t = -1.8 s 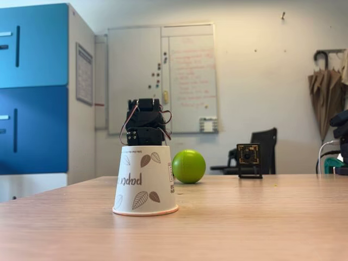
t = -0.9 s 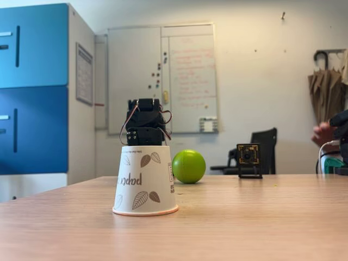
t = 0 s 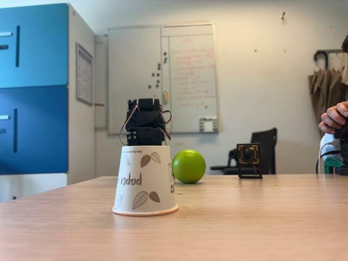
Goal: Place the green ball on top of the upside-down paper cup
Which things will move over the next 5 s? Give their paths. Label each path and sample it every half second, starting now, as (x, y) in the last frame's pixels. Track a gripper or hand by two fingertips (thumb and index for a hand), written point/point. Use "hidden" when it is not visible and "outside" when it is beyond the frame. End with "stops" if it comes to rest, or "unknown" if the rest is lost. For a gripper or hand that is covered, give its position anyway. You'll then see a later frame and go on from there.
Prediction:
green ball: (189, 166) (189, 166) (189, 166) (189, 166) (189, 166) (189, 166) (189, 166) (191, 166) (196, 156) (182, 86) (177, 24)
human hand: (347, 113)/(344, 122) (347, 102)/(344, 108) (347, 71)/(345, 80) (347, 68)/(345, 75) (347, 69)/(346, 70) (346, 72)/(347, 67) (346, 73)/(347, 66) (345, 75)/(347, 74) (343, 79)/(347, 87) (345, 80)/(347, 72) outside
gripper: (144, 180)/(144, 180) (146, 164)/(146, 164) (159, 120)/(156, 119) (191, 128)/(183, 125) (204, 145)/(192, 143) (204, 163)/(189, 164) (201, 173)/(182, 175) (204, 174)/(188, 176) (207, 163)/(195, 163) (196, 85)/(177, 82) (193, 14)/(166, 9)

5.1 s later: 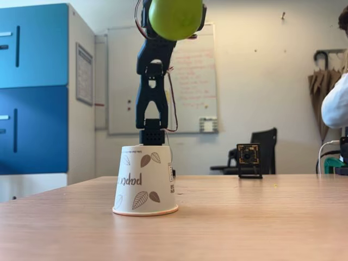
green ball: (176, 11) (146, 54) (143, 108) (151, 109) (151, 110) (149, 116) (143, 119) (145, 119) stops
human hand: outside outside outside outside outside outside outside outside (346, 69)/(347, 61) (346, 75)/(347, 74) (346, 99)/(346, 103)
gripper: (197, 5)/outside (172, 52)/(138, 48) (164, 111)/(134, 107) (168, 120)/(134, 117) (179, 114)/(136, 110) (182, 126)/(132, 122) (174, 134)/(111, 127) (175, 102)/(110, 92) (163, 64)/(119, 58) (134, 97)/(134, 97) (144, 168)/(144, 168)

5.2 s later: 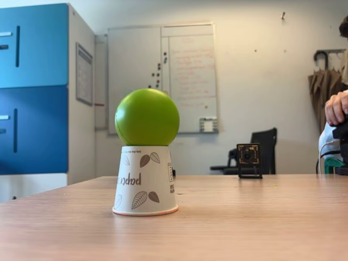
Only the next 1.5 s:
human hand: (346, 111)/(346, 116) (340, 99)/(338, 101) (334, 87)/(330, 86) (328, 78)/(324, 74)

